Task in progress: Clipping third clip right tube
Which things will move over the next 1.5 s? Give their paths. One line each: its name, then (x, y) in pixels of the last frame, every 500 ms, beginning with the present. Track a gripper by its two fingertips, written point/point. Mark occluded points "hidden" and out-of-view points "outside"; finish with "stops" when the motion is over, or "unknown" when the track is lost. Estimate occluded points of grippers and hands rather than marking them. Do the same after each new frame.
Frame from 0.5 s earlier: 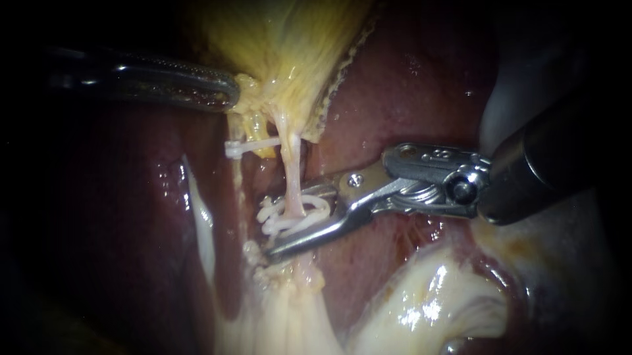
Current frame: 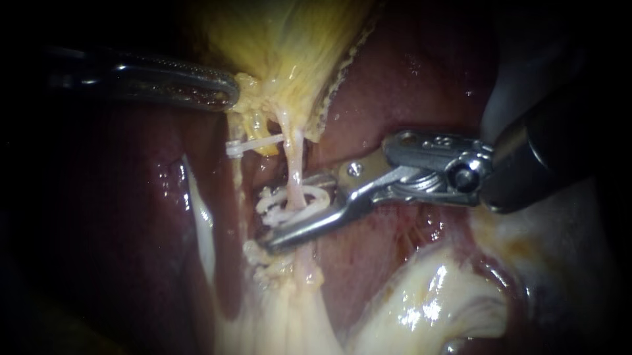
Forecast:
white surgical clip: (292, 206) (282, 160) (278, 144) (278, 140)
right gripper (clip applier): (263, 244)/(260, 192) (247, 191)/(245, 143) (243, 169)/(238, 130) (240, 155)/(237, 137)

